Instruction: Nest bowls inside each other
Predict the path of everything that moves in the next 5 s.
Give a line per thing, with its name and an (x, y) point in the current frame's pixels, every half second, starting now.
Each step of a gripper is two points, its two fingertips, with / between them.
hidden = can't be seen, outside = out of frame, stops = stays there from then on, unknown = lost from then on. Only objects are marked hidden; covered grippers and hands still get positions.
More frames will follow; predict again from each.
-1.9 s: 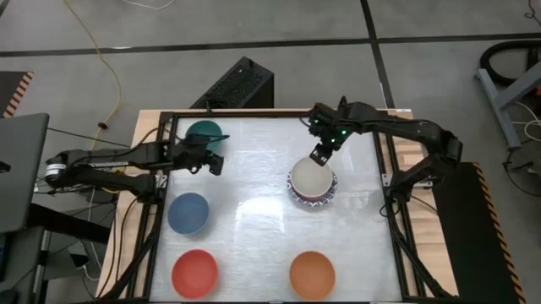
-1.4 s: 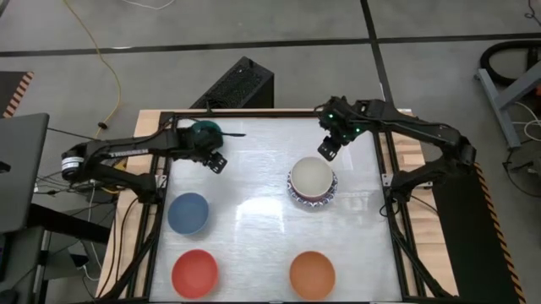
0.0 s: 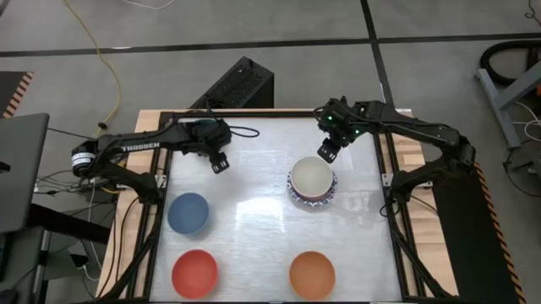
teal bowl: (204, 136) (204, 136) (204, 135) (204, 132) (216, 106) (232, 92) (260, 98) (264, 97) (264, 95) (269, 95) (274, 99)
robot's left gripper: (218, 143)/(224, 155) (213, 149)/(220, 161) (213, 153)/(217, 158) (215, 149)/(215, 149) (225, 124)/(225, 124) (235, 109)/(235, 109) (254, 112)/(254, 112) (252, 107)/(252, 107) (255, 108)/(255, 108) (259, 107)/(259, 107) (266, 113)/(266, 113)
robot's right gripper: (323, 149)/(327, 144) (322, 150)/(326, 145) (321, 150)/(325, 145) (318, 138)/(323, 133) (290, 113)/(295, 107) (287, 94)/(292, 89) (292, 87)/(297, 82) (284, 91)/(291, 86) (280, 93)/(290, 86) (285, 94)/(293, 89) (292, 95)/(293, 94)

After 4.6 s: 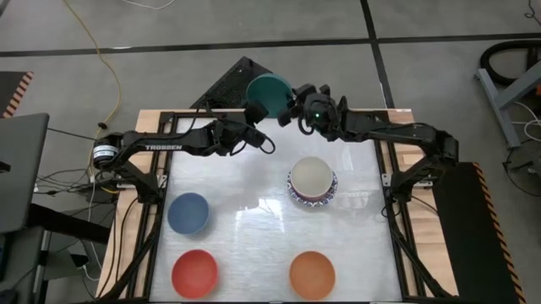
teal bowl: (270, 95) (275, 101) (278, 106) (288, 104) (298, 102) (307, 109) (315, 132) (323, 154) (315, 169) (312, 174) (311, 172)
robot's left gripper: (261, 107)/(261, 107) (266, 113)/(266, 113) (272, 116)/(270, 121) (275, 121)/(273, 131) (262, 106)/(266, 120) (223, 93)/(231, 105) (219, 112)/(224, 122) (213, 116)/(216, 125) (209, 117)/(214, 126) stops
robot's right gripper: (287, 93)/(293, 90) (293, 96)/(293, 95) (293, 101)/(293, 101) (295, 98)/(295, 98) (303, 92)/(303, 92) (326, 106)/(326, 106) (352, 127)/(352, 127) (339, 148)/(339, 147) (323, 163)/(323, 163) (322, 163)/(323, 163) (321, 158)/(321, 158)

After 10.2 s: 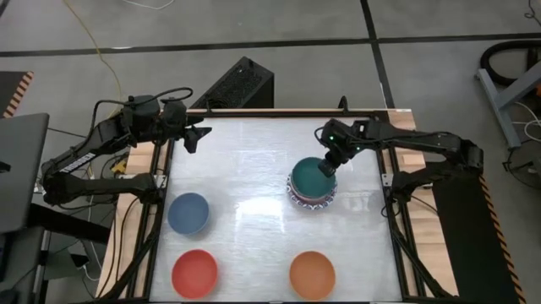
robot's left gripper: (204, 119)/(211, 127) (204, 118)/(211, 126) (203, 119)/(211, 128) (203, 118)/(210, 127) (204, 120)/(211, 128) (211, 117)/(215, 127) (221, 132)/(222, 142) (203, 175)/(204, 186) (189, 185)/(191, 198) (186, 190)/(189, 202) (186, 197)/(189, 205)
robot's right gripper: (324, 163)/(324, 163) (321, 163)/(322, 162) (319, 168)/(320, 167) (318, 167)/(322, 163) (316, 162)/(321, 157) (309, 151)/(310, 143) (324, 154)/(325, 146) (321, 160)/(322, 154) stops

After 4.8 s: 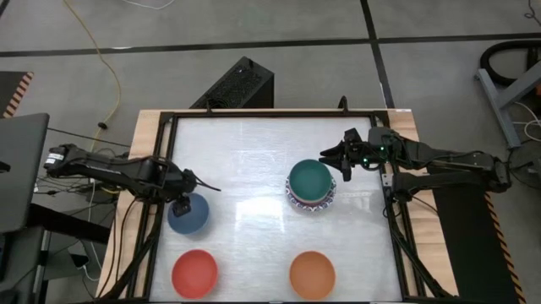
blue bowl: (188, 214) (195, 207) (209, 188) (224, 164) (231, 148) (239, 135) (248, 125) (263, 110) (274, 99) (276, 94) (278, 92)
robot's left gripper: (187, 192)/(190, 203) (187, 200)/(187, 200) (199, 179)/(199, 179) (213, 155)/(213, 155) (221, 134)/(221, 134) (228, 122)/(228, 122) (246, 127)/(246, 127) (243, 93)/(243, 93) (259, 84)/(259, 84) (257, 78)/(257, 78) (260, 78)/(260, 78)
robot's right gripper: (320, 159)/(321, 153) (320, 159)/(321, 153) (320, 154)/(322, 149) (320, 151)/(322, 145) (320, 141)/(322, 135) (315, 129)/(318, 123) (306, 122)/(310, 115) (312, 103)/(319, 98) (303, 97)/(312, 92) (297, 99)/(306, 93) (295, 98)/(303, 93)

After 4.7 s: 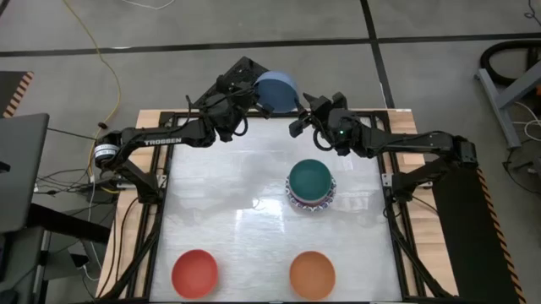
blue bowl: (276, 92) (279, 93) (284, 94) (284, 106) (286, 112) (292, 113) (303, 116) (311, 127) (313, 152) (313, 167) (313, 171)
robot's left gripper: (258, 77)/(258, 77) (263, 79)/(263, 79) (267, 83)/(270, 85) (273, 93)/(281, 105) (267, 93)/(276, 106) (266, 101)/(273, 113) (256, 100)/(264, 114) (231, 112)/(239, 125) (219, 122)/(226, 134) (219, 131)/(225, 143) (219, 132)/(225, 144)
robot's right gripper: (296, 99)/(305, 94) (294, 98)/(301, 94) (300, 97)/(300, 97) (298, 106)/(298, 106) (302, 107)/(302, 107) (304, 111)/(304, 111) (310, 115)/(310, 115) (329, 121)/(329, 121) (327, 146)/(327, 146) (322, 162)/(323, 161) (325, 161)/(325, 161)

